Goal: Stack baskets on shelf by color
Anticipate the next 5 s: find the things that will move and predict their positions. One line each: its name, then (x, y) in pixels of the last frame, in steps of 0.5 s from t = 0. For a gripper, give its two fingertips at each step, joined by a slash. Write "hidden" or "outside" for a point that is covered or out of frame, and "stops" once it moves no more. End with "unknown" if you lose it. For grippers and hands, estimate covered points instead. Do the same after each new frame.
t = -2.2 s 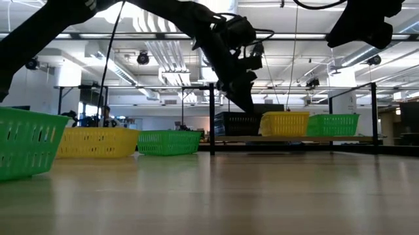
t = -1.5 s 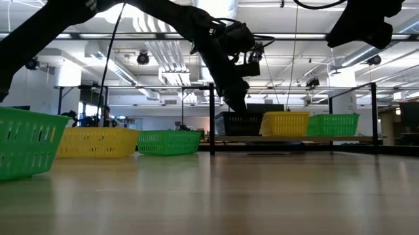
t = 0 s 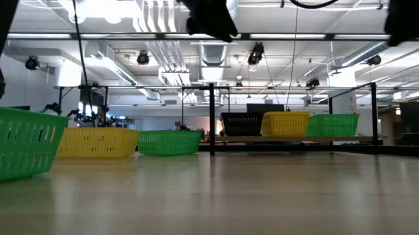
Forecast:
green plastic basket: (17, 143) (17, 143) (17, 143) (17, 143) (16, 143) (12, 143) (9, 144) (140, 86) (253, 43) (286, 50) (293, 55)
robot's left gripper: (229, 41)/(233, 35) (128, 76)/(136, 67) (114, 97)/(124, 88) (48, 63)/(46, 47) outside (15, 133)/outside outside (143, 91)/(143, 91) (243, 60)/(243, 60) (275, 63)/(275, 63) (267, 77)/(267, 77)
robot's right gripper: (401, 38)/(401, 39) outside (395, 60)/(395, 60) (392, 61)/(392, 61) (389, 65)/(389, 65) (389, 65)/(389, 65) (388, 55)/(388, 55) (372, 48)/(373, 50) (332, 27)/(332, 38) outside/(303, 3) (338, 57)/(318, 56)

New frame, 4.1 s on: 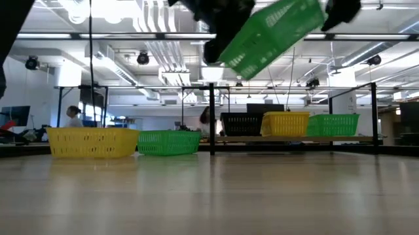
green plastic basket: (273, 35) (289, 54) (294, 55) (300, 57) (324, 48) (324, 74) (328, 100) (327, 107) (329, 110) stops
robot's left gripper: (261, 49)/(261, 49) (272, 69)/(272, 69) (267, 77)/(267, 77) (276, 64)/(278, 55) (229, 57)/(235, 50) (202, 66)/(209, 53) (194, 66)/(202, 50) (192, 63)/(200, 47) stops
robot's right gripper: (330, 18)/(323, 29) (340, 7)/(314, 11) (332, 64)/(318, 63) (350, 45)/(349, 45) (366, 22)/(366, 22) (324, 63)/(324, 63) (331, 93)/(331, 93) (328, 103)/(328, 103) (331, 101)/(326, 102) (320, 82)/(319, 83) (319, 91)/(319, 91)

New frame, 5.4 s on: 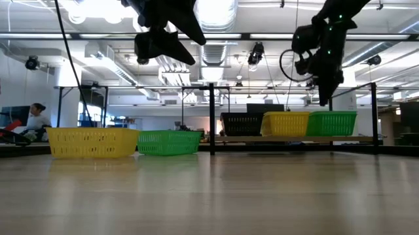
yellow plastic basket: (93, 142) (93, 142) (93, 142) (93, 142) (103, 134) (164, 77) (241, 1) hidden hidden hidden hidden
robot's left gripper: (191, 60)/(201, 42) (136, 78)/(148, 69) (116, 107)/(134, 104) (117, 134)/(135, 135) (119, 134)/(119, 134) (129, 36)/(129, 36) outside outside outside outside outside
robot's right gripper: (321, 104)/(321, 104) (305, 64)/(305, 64) (308, 62)/(308, 62) (304, 63)/(304, 63) (297, 47)/(297, 47) (299, 34)/(299, 36) outside/(301, 16) outside outside outside outside

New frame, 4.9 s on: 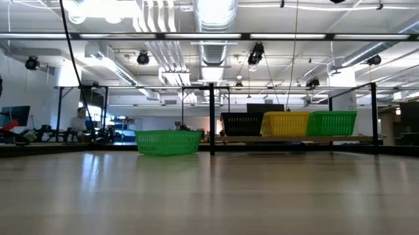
yellow plastic basket: hidden hidden (308, 67) (293, 87) (284, 102) (285, 117) stops
robot's left gripper: outside outside (186, 68)/(194, 52) (162, 64)/(171, 47) (138, 71)/(150, 53) (147, 64)/(159, 43) (148, 63)/(159, 43) (159, 58)/(167, 40) (167, 63)/(175, 46) stops
robot's right gripper: outside outside outside (289, 84)/(289, 84) (282, 103)/(282, 103) (284, 110)/(283, 110) (276, 86)/(276, 88) (329, 67)/(329, 72) outside outside outside

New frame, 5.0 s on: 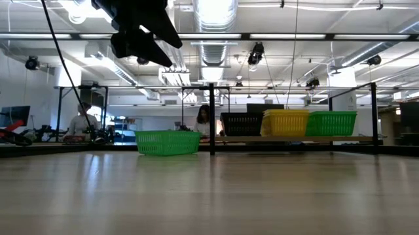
black plastic basket: hidden (399, 119) (305, 90) (247, 79) (245, 94) (243, 109) (242, 112) (241, 110) (242, 112) stops
robot's left gripper: (169, 63)/(178, 45) (151, 67)/(156, 50) (135, 75)/(140, 59) (146, 81)/(153, 63) (174, 49)/(184, 32) (177, 41)/(187, 24) stops
robot's right gripper: outside outside (295, 80)/(295, 80) (242, 87)/(242, 87) (241, 108)/(241, 108) (243, 120)/(243, 120) (242, 112)/(241, 111) (239, 94)/(239, 94) (237, 104)/(237, 104) (240, 103)/(240, 103) (234, 98)/(234, 98)

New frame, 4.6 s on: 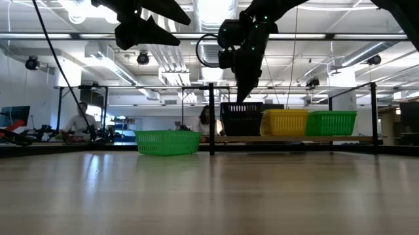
green plastic basket: (168, 142) (168, 142) (168, 142) (168, 142) (168, 142) (175, 141) (182, 140) (185, 140) (185, 140) (166, 140) (176, 89)
robot's left gripper: (179, 41)/(187, 22) (179, 41)/(187, 22) (179, 41)/(187, 22) (176, 47)/(185, 28) (160, 95)/(160, 89) (150, 136)/(145, 139) (166, 109)/(165, 111) (178, 116)/(179, 120) (181, 136)/(182, 142) (166, 135)/(166, 135) (134, 74)/(134, 74)
robot's right gripper: (240, 103)/(240, 103) (231, 97)/(231, 97) (237, 102)/(237, 102) (240, 88)/(240, 88) (268, 60)/(268, 60) (297, 30)/(297, 30) (293, 31)/(293, 31) (294, 30)/(294, 30) (305, 10)/(305, 10) outside outside

